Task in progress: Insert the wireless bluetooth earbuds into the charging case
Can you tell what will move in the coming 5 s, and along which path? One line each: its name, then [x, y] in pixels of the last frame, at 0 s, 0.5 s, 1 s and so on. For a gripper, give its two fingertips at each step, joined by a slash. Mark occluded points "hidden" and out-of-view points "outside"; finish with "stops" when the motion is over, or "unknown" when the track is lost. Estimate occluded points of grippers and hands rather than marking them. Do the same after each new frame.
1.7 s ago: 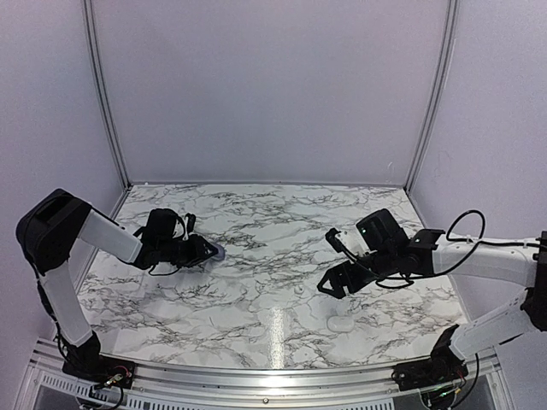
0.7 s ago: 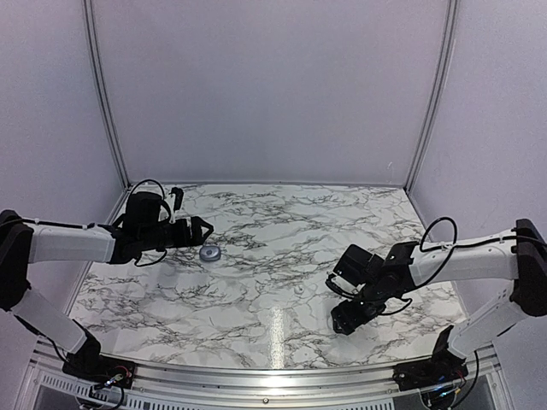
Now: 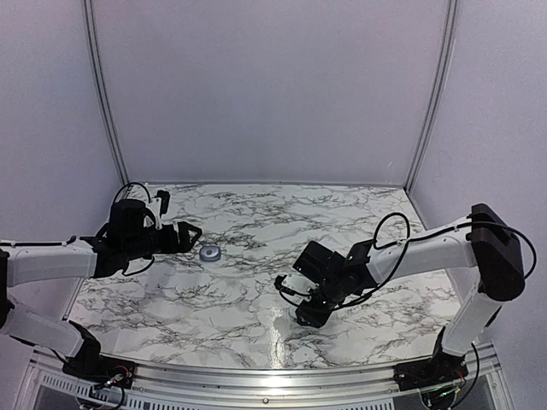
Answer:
white charging case: [302, 314] [287, 321] [275, 326] [274, 320] [274, 312] [274, 312] [274, 312] [273, 309] [271, 307] [268, 315] [268, 325]
robot's left gripper: [175, 234]/[200, 233] [201, 262]/[219, 268] [207, 261]/[228, 272] [206, 253]/[226, 263] [224, 274]/[238, 292] [251, 291]/[264, 312] [263, 299]/[274, 317] [269, 304]/[275, 316] [265, 302]/[269, 318] [259, 309]/[261, 326] [261, 316]/[261, 334]
robot's right gripper: [299, 324]/[307, 311] [278, 332]/[282, 307] [281, 344]/[294, 314] [286, 322]/[302, 298] [297, 300]/[315, 278] [319, 267]/[346, 249] [325, 261]/[353, 244] [324, 264]/[350, 246] [320, 272]/[340, 250] [303, 287]/[309, 269] [289, 312]/[289, 299]

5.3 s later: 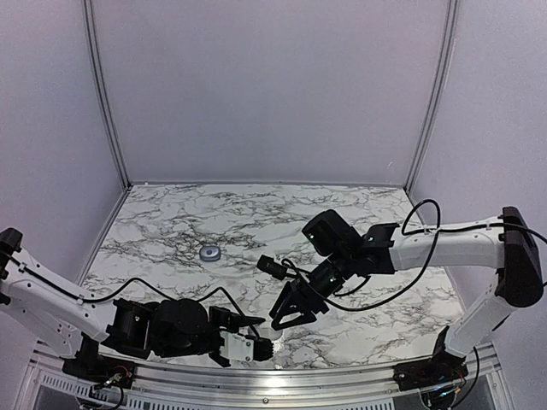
white charging case: [268, 331] [266, 335] [264, 313] [263, 243] [261, 242] [258, 247] [254, 254] [253, 283] [253, 301] [252, 305] [251, 307]
robot's left gripper: [262, 322]/[261, 339] [261, 325]/[260, 342] [253, 298]/[257, 333] [225, 241]/[253, 282] [235, 233]/[264, 269] [238, 234]/[262, 265] [243, 240]/[262, 269] [247, 272]/[256, 306] [250, 285]/[255, 319] [250, 289]/[253, 322] [250, 291]/[252, 324]
robot's right gripper: [274, 327]/[273, 318] [270, 339]/[270, 335] [271, 321]/[271, 318] [268, 247]/[269, 244] [252, 255]/[253, 253] [250, 256]/[251, 254] [249, 260]/[252, 255] [253, 272]/[254, 267] [254, 292]/[254, 288] [252, 297]/[253, 295] [252, 302]/[252, 301]

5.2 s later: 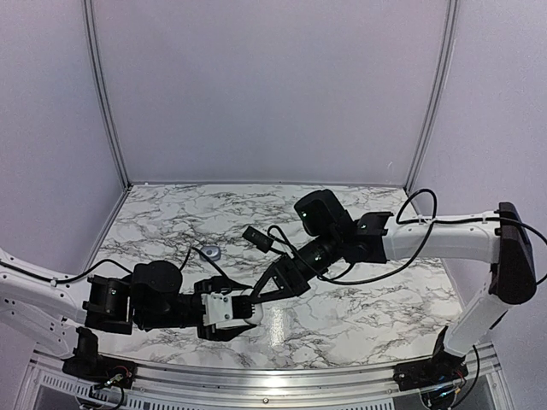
white charging case: [251, 307] [268, 217] [249, 190] [238, 197] [234, 201] [232, 225] [245, 266] [251, 271] [250, 264] [248, 257] [246, 251]
robot's left gripper: [249, 289]/[252, 322] [211, 221]/[239, 259] [222, 207]/[236, 234] [228, 205]/[237, 227] [230, 206]/[234, 215] [222, 231]/[226, 241] [239, 264]/[241, 274] [243, 273]/[244, 283] [246, 278]/[247, 288] [233, 271]/[236, 287] [235, 260]/[238, 279]
robot's right gripper: [252, 299]/[252, 298] [276, 211]/[276, 210] [259, 186]/[259, 183] [250, 198]/[249, 194] [248, 201]/[246, 197] [275, 213]/[273, 191] [263, 269]/[264, 247] [262, 291]/[261, 275] [259, 293]/[258, 279] [258, 287]/[258, 281] [250, 258]/[250, 252]

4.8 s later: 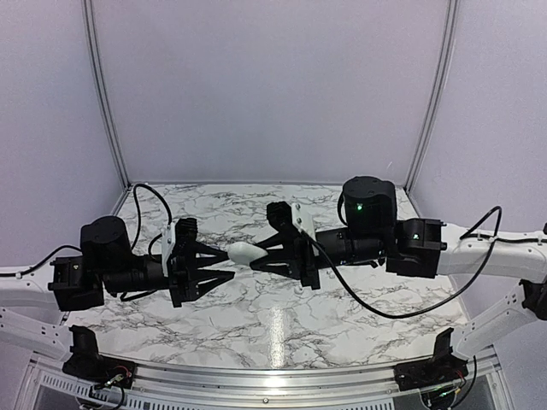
white charging case: [248, 254] [245, 254] [244, 259] [243, 261] stops
robot's right gripper: [252, 263]/[252, 257] [249, 264]/[249, 258] [248, 268]/[248, 261] [248, 269]/[247, 263] [248, 270]/[248, 264] stops

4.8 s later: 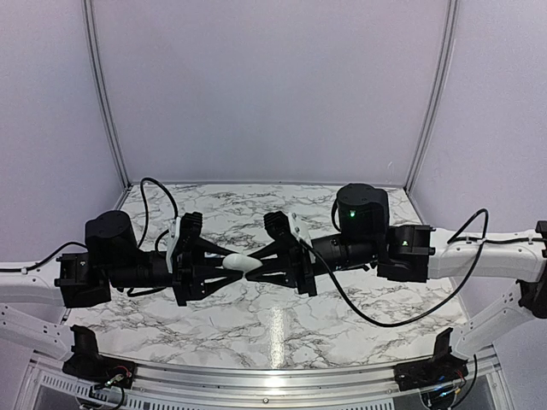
robot's left gripper: [238, 257]/[240, 274] [238, 257]/[241, 275] [239, 261]/[241, 272] [239, 263]/[240, 273] [238, 264]/[240, 274] [238, 263]/[239, 273] [238, 264]/[240, 273] [238, 264]/[239, 274] [238, 261]/[240, 271] [235, 266]/[237, 275] [236, 269]/[239, 277]
robot's right gripper: [247, 274]/[247, 267] [248, 274]/[247, 268] [248, 273]/[247, 267] [253, 270]/[253, 252] [261, 246]/[264, 230] [265, 245]/[267, 225] [248, 271]/[248, 244] [254, 249]/[257, 228] [260, 242]/[263, 222] [297, 250]/[303, 235] [256, 265]/[258, 241]

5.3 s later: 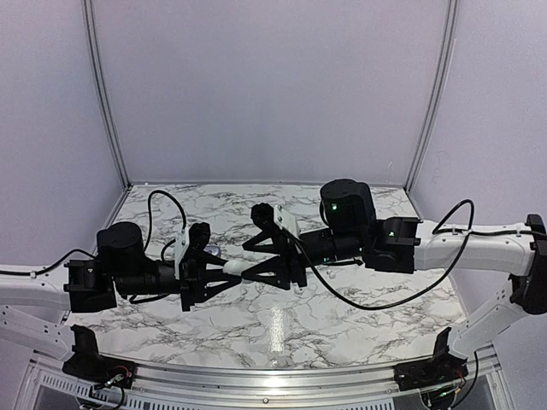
robot's right gripper: [243, 275]/[245, 251] [245, 268]/[247, 244] [247, 259]/[250, 236] [253, 263]/[252, 236] [304, 231]/[312, 220] [335, 256]/[343, 254] [335, 266]/[341, 264] [332, 267]/[338, 264] [329, 269]/[336, 266] [326, 272]/[332, 269] [327, 271]/[327, 271]

